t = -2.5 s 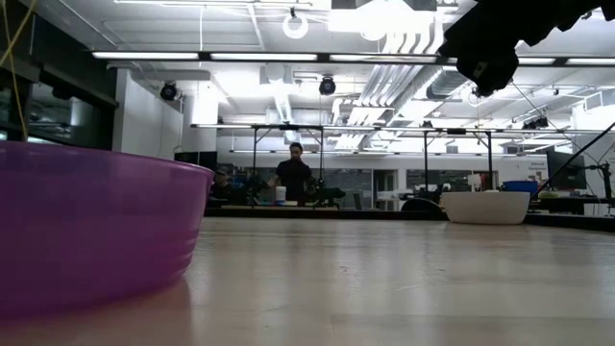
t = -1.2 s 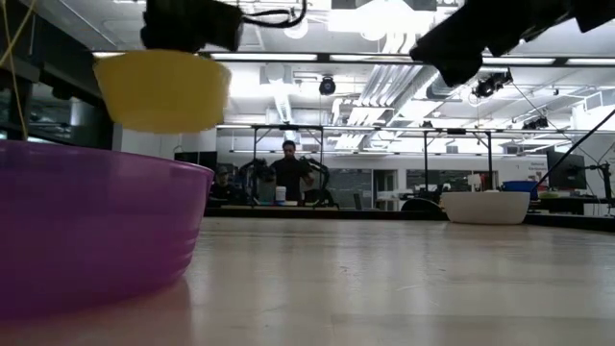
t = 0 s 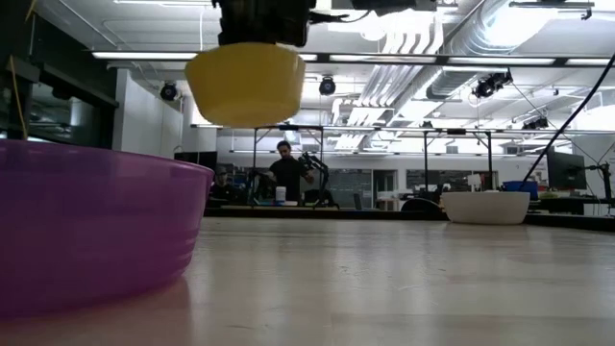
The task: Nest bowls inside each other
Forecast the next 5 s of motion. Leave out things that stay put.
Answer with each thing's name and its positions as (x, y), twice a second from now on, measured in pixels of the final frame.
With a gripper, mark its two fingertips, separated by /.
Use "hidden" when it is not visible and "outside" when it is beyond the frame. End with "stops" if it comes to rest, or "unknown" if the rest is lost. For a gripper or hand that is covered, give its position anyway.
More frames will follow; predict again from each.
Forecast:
yellow bowl: (245, 85) (265, 66) (267, 87) (270, 80) (272, 79) (269, 77) (247, 65) (250, 51) (261, 69) (278, 88) (294, 84)
robot's left gripper: (261, 78)/(261, 78) (272, 77)/(272, 77) (286, 76)/(286, 76) (286, 74)/(286, 74) (292, 73)/(292, 73) (289, 72)/(289, 72) (277, 62)/(277, 62) (285, 49)/(285, 49) (281, 66)/(281, 66) (274, 76)/(274, 76) (279, 76)/(279, 76)
robot's right gripper: outside/(360, 4) (359, 19)/(352, 20) (360, 15)/(352, 17) (348, 23)/(340, 24) (342, 13)/(334, 14) outside/(329, 2) outside outside (355, 20)/(345, 22) (366, 19)/(356, 20) (366, 2)/(358, 4)

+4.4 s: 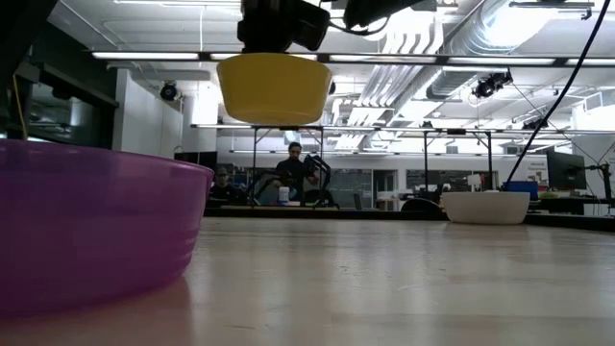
yellow bowl: (275, 88) (289, 86) (311, 76) (316, 76) (320, 64) (322, 63) (330, 57) (339, 52) (366, 71) (401, 140) (417, 134)
robot's left gripper: (274, 77)/(274, 77) (278, 76)/(278, 76) (287, 69)/(287, 69) (291, 69)/(291, 69) (294, 61)/(294, 61) (296, 58)/(296, 58) (301, 49)/(301, 49) (305, 46)/(311, 36) (299, 48)/(304, 37) (254, 60)/(256, 54) (235, 46)/(235, 42)
robot's right gripper: (363, 21)/(354, 22) (364, 6)/(355, 8) (357, 60)/(350, 57) (374, 16)/(367, 11) (366, 33)/(359, 30) (366, 39)/(358, 37) (365, 41)/(365, 41) (375, 41)/(375, 41) (405, 51)/(405, 51) (431, 124)/(431, 124) (421, 139)/(421, 139)

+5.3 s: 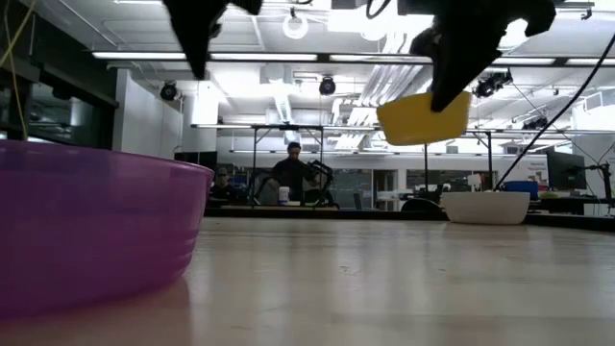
yellow bowl: (424, 118) (465, 133) (466, 150) (474, 165) (480, 175) (480, 192) (481, 200) hidden hidden hidden hidden
robot's left gripper: (207, 59)/(207, 56) (164, 112)/(164, 109) (146, 159)/(144, 158) (147, 166)/(145, 165) (152, 165)/(150, 163) (150, 165)/(148, 163) (149, 165)/(147, 163) (149, 165)/(147, 163) (149, 165)/(146, 163) (165, 161)/(164, 158) (139, 149)/(138, 141)
robot's right gripper: (436, 109)/(436, 109) (462, 127)/(462, 127) (457, 150)/(457, 150) (461, 161)/(461, 161) (467, 171)/(467, 171) (467, 190)/(467, 190) (465, 191)/(467, 191) (464, 192)/(468, 191) (463, 175)/(466, 174) (432, 152)/(435, 153) (416, 131)/(417, 133)

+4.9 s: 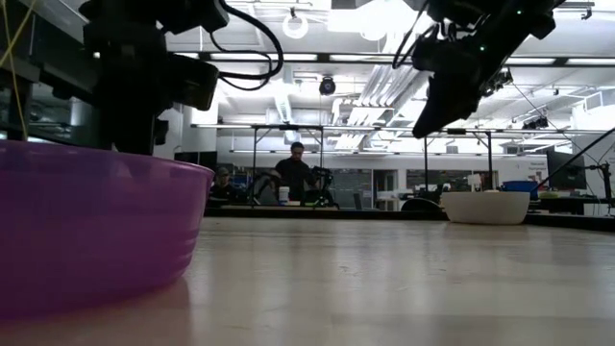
translucent pink bowl: hidden hidden hidden hidden hidden hidden hidden hidden hidden (82, 94) (159, 104)
robot's left gripper: (149, 152)/(148, 145) (106, 96)/(98, 82) outside outside outside outside outside outside outside (106, 67)/(106, 67) (198, 93)/(198, 93)
robot's right gripper: (415, 133)/(416, 135) (417, 127)/(418, 130) (420, 123)/(420, 127) (420, 123)/(421, 127) (420, 123)/(421, 127) (420, 123)/(421, 127) (420, 123)/(421, 127) (420, 123)/(421, 127) (420, 123)/(420, 126) (413, 85)/(409, 91) (417, 43)/(410, 50)

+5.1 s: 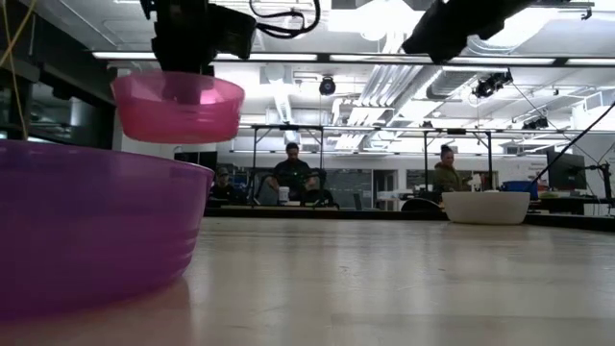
translucent pink bowl: (178, 107) (219, 94) (239, 86) (254, 88) (270, 80) (283, 70) (283, 62) (278, 52) (277, 40) (291, 25) (289, 24)
robot's left gripper: (200, 96)/(200, 96) (246, 83)/(246, 83) (260, 81)/(260, 81) (263, 86)/(263, 86) (285, 75)/(285, 75) (287, 81)/(287, 81) (293, 75)/(293, 75) (293, 64)/(293, 64) (295, 52)/(295, 52) (307, 35)/(307, 35) (307, 33)/(307, 33)
robot's right gripper: (413, 41)/(406, 47) (370, 30)/(363, 34) (352, 13)/(343, 16) (342, 17)/(334, 17) (342, 18)/(334, 18) (353, 28)/(343, 27) (349, 19)/(339, 18) outside outside outside outside

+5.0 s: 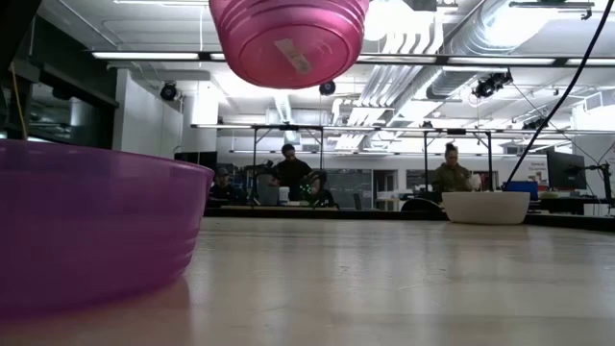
translucent pink bowl: (289, 24) (300, 17) (310, 16) (312, 16) (318, 23) (348, 66) (381, 104) (409, 117) (436, 130) (460, 142) (466, 151)
robot's left gripper: (307, 33)/(307, 33) (312, 32)/(310, 26) (325, 16)/(323, 9) (322, 9)/(320, 3) (323, 4)/outside (326, 19)/outside (304, 59)/(294, 45) (270, 80)/(260, 62) (215, 105)/(202, 89) (191, 111)/(179, 96) (170, 120)/(153, 104)
robot's right gripper: outside (358, 0)/(358, 0) (372, 2)/(372, 2) (377, 8)/(376, 8) (383, 13)/(383, 13) (396, 23)/(396, 23) (425, 78)/(425, 78) (468, 105)/(468, 105) (479, 144)/(479, 144) (458, 127)/(458, 127) (453, 145)/(453, 145)

